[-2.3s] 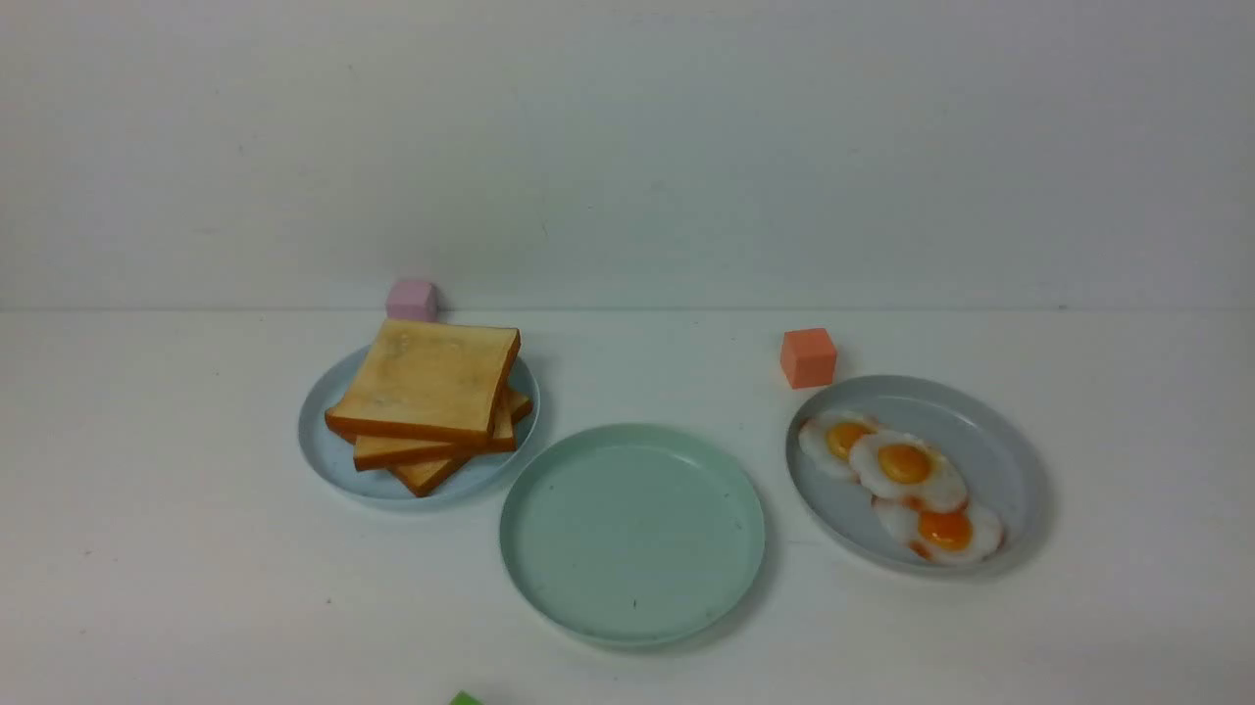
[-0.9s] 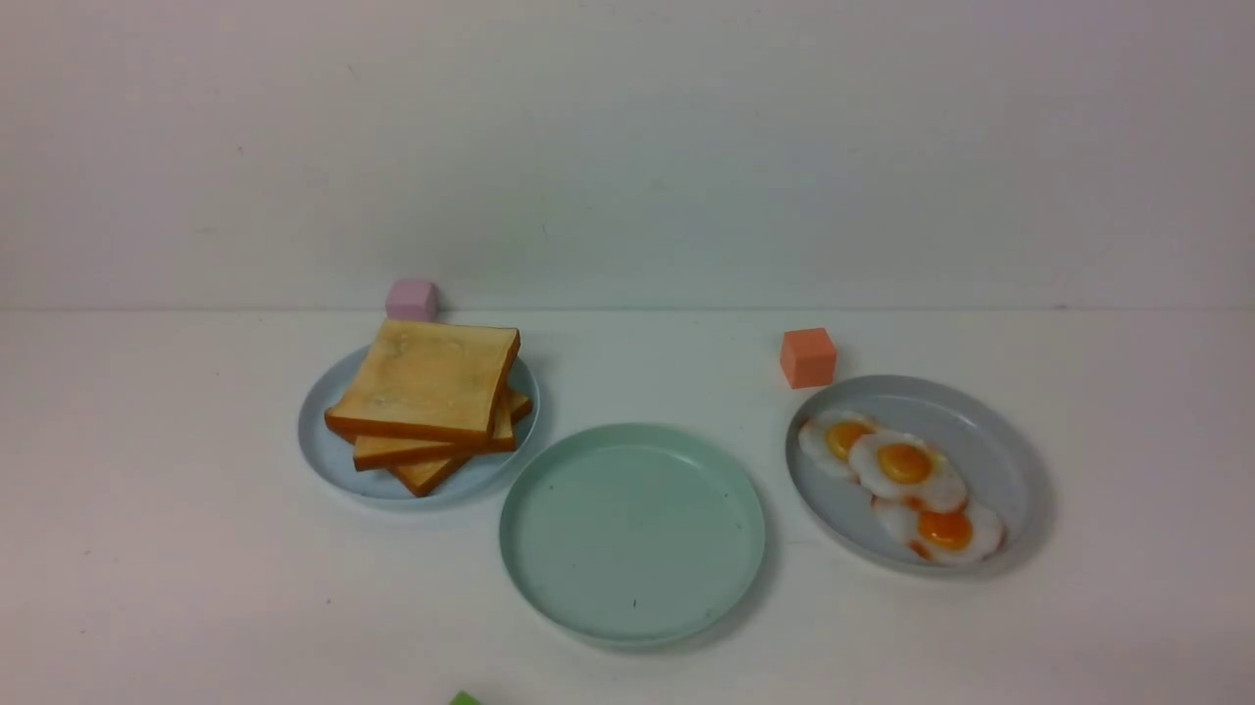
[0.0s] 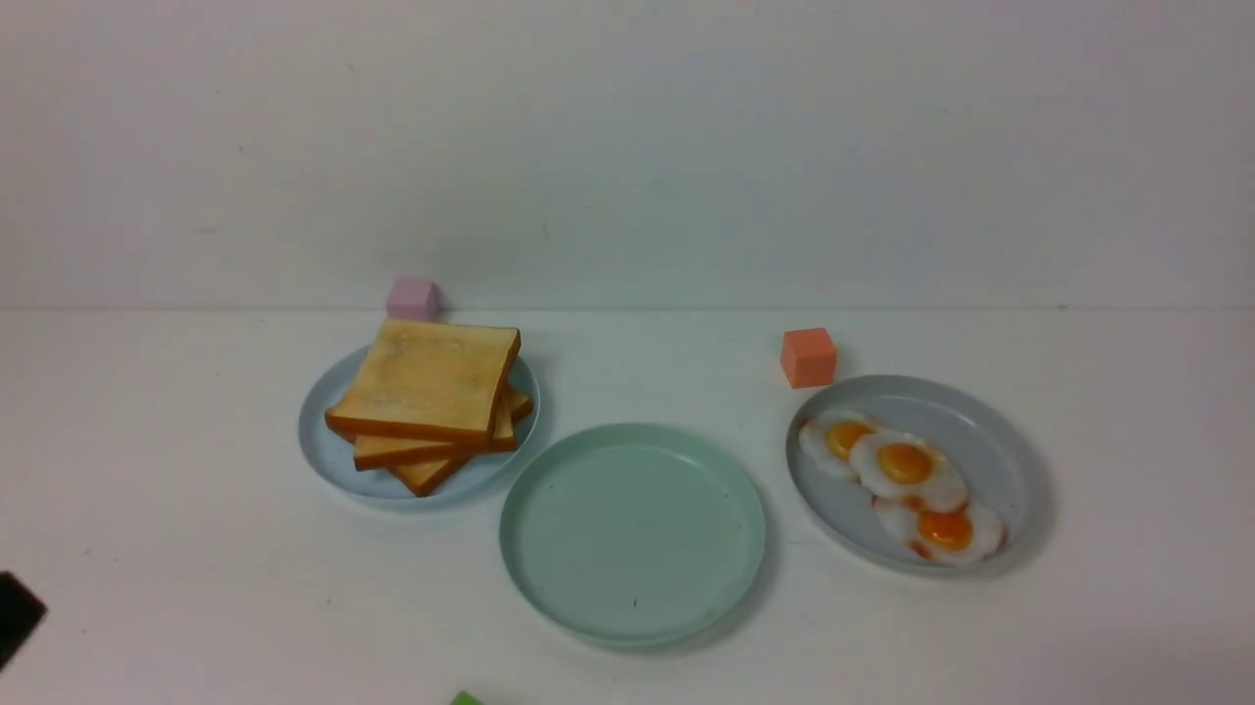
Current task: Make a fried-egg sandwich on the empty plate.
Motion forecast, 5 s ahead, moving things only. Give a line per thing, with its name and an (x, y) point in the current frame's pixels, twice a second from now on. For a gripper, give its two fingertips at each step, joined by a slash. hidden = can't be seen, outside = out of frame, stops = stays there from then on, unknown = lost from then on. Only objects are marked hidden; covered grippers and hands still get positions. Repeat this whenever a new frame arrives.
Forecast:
toast slice: (427, 382) (427, 382) (427, 382) (427, 382) (427, 382) (427, 378) (412, 344) (514, 438) (612, 522) (630, 533) (631, 536)
robot's left gripper: (5, 604)/(7, 602) (305, 627)/(305, 627) (373, 429)/(373, 429) (387, 393)/(393, 406) (406, 375)/(416, 427) (419, 403)/(424, 446) (421, 402)/(425, 426) (493, 405)/(503, 425) (633, 556)/(640, 577) (639, 543)/(648, 573) (614, 438)/(641, 469)
robot's right gripper: outside outside outside outside outside outside outside outside outside outside (1212, 617)/(1225, 604)

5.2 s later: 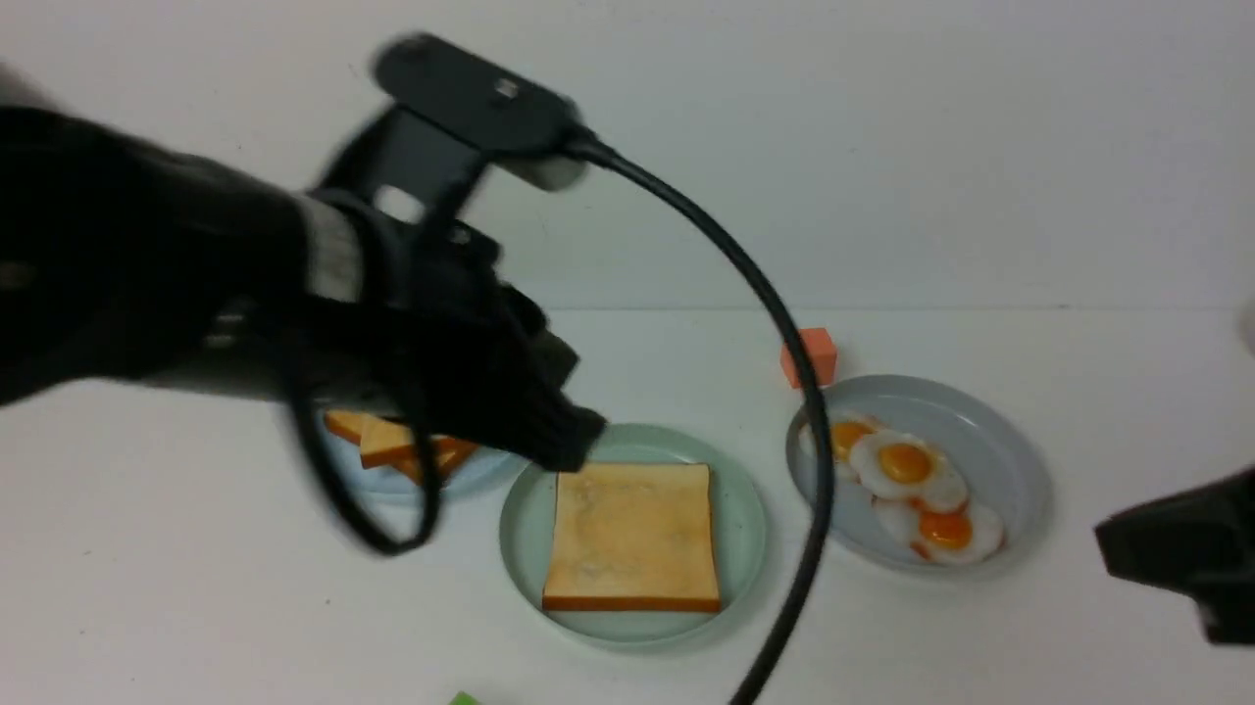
fried egg: (906, 468) (906, 468) (910, 469) (914, 473) (934, 463) (950, 482) (951, 484) (951, 483) (953, 481) (958, 474) (969, 460)
robot's left gripper: (553, 373)/(555, 375) (182, 665)/(182, 665) (149, 703)/(149, 703) (150, 700)/(150, 700) (153, 703)/(153, 703) outside outside stops
robot's right gripper: (1107, 551)/(1122, 542) (927, 469)/(944, 459) (854, 490)/(917, 447) (857, 497)/(911, 449) (880, 484)/(926, 443) (904, 402)/(917, 391) (902, 392)/(905, 390) (879, 483)/(958, 446) (893, 494)/(967, 469) (906, 495)/(966, 472) (937, 469)/(999, 443)

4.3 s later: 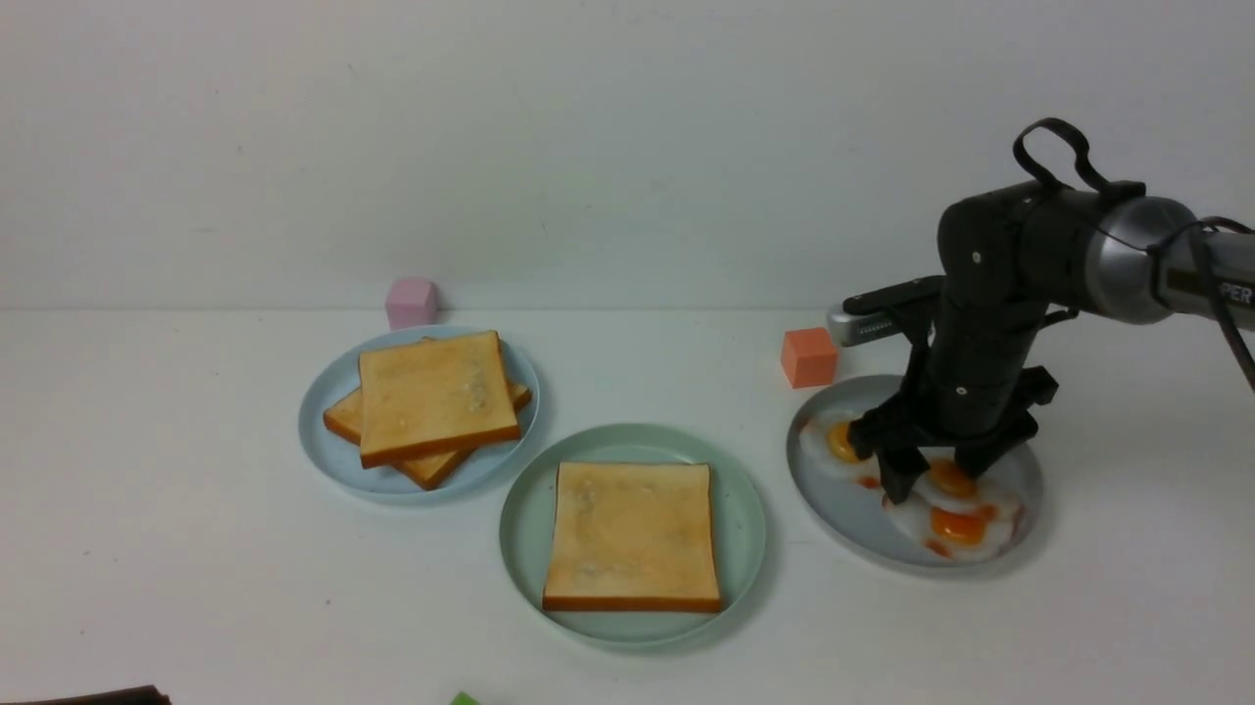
toast slice: (435, 400) (435, 400) (435, 400) (435, 400) (435, 400) (435, 400) (435, 400) (435, 400) (435, 400) (435, 399) (454, 365)
fried egg: (953, 480) (964, 467) (961, 452) (799, 476) (652, 507) (639, 527) stops
robot's left gripper: outside outside outside outside outside (142, 703)/outside outside (369, 465)/(369, 465) (416, 409)/(421, 414) (415, 413)/(437, 454) (419, 430)/(427, 446)
robot's right gripper: (895, 494)/(962, 471) (931, 490)/(991, 464) (896, 459)/(957, 432) (622, 480)/(681, 440) (590, 512)/(647, 472) (575, 527)/(647, 482) (654, 460)/(727, 415) (1005, 501)/(1005, 500) outside outside outside

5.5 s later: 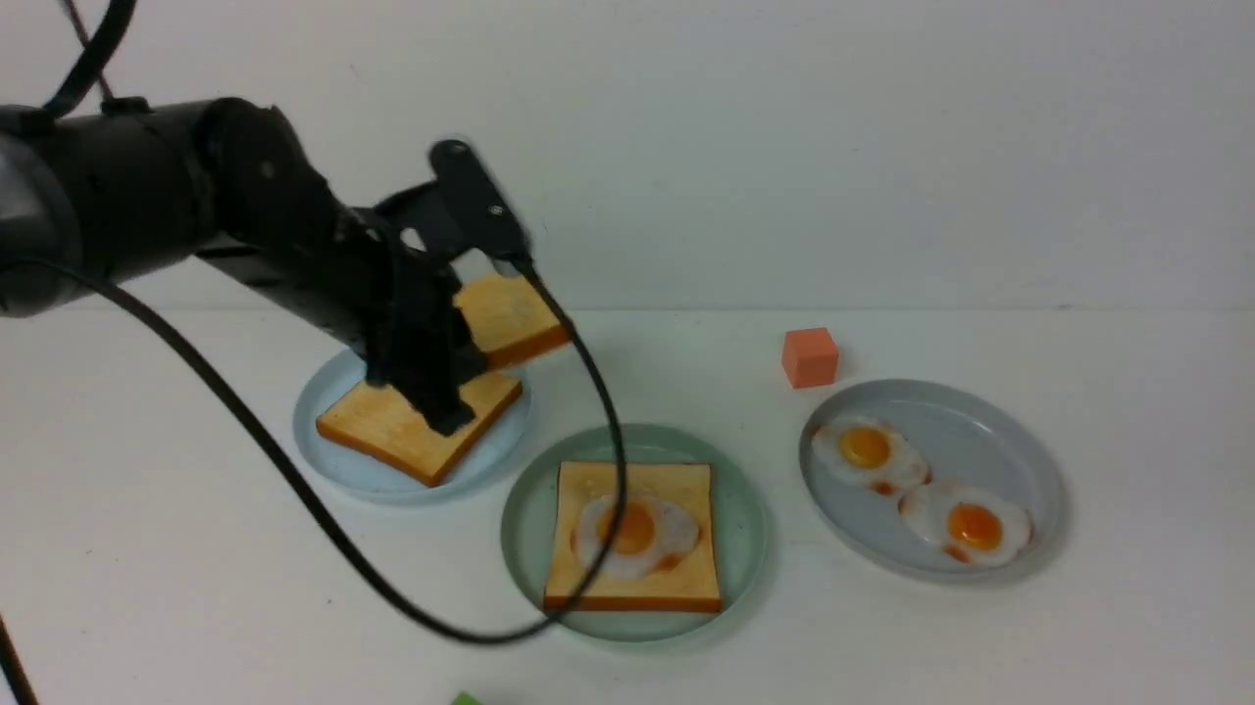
toast slice: (475, 331) (627, 513) (631, 499) (631, 505) (636, 517) stops
robot's left gripper: (478, 369)/(480, 374) (600, 564)/(600, 570) (613, 542)/(613, 548) (617, 555)/(618, 561) (615, 556)/(618, 583) (613, 391)/(640, 432) (216, 611)/(216, 611) outside stops

